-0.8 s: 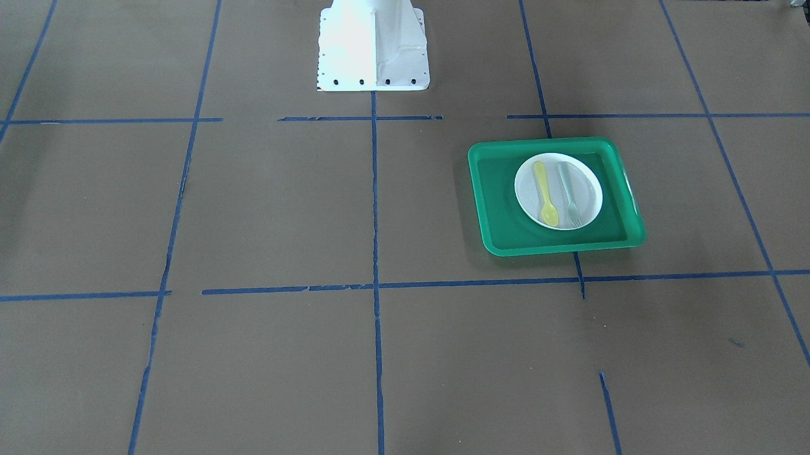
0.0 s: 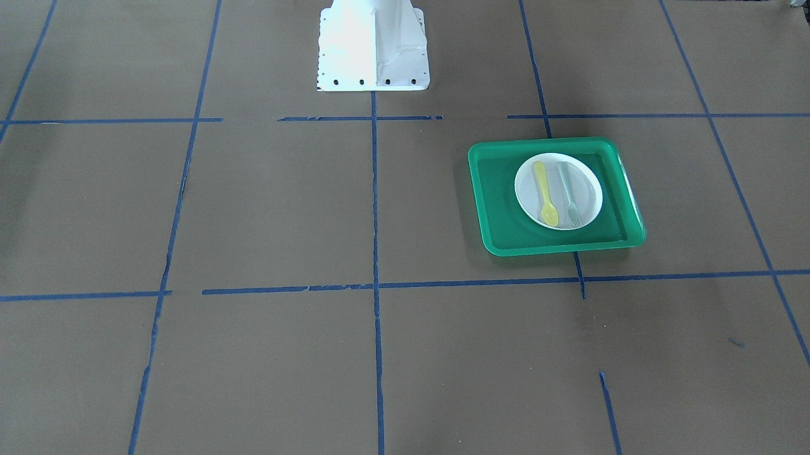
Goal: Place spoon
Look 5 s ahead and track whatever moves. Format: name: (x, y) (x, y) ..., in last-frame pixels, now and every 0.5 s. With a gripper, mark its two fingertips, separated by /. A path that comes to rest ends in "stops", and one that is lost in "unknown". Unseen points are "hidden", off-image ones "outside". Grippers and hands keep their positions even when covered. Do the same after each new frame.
yellow plastic spoon: (545, 196) (545, 196) (545, 196) (545, 196) (545, 195) (545, 195) (535, 197) (520, 200) (507, 203) (503, 207) (501, 210)
robot's left gripper: outside (767, 186)/(721, 176) (633, 200)/(592, 195) (574, 204)/(537, 202) (555, 204)/(532, 202) (547, 202)/(538, 201) (547, 200)/(541, 200) (529, 201)/(523, 200) (509, 210)/(503, 210) (522, 206)/(491, 207) (607, 211)/(561, 209)

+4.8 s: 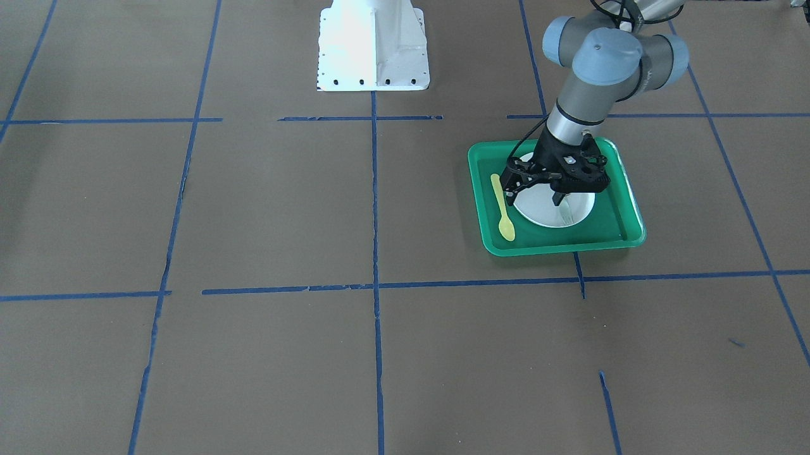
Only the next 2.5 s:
robot's left gripper: (549, 206)/(507, 206) (697, 208)/(648, 202) outside outside stops

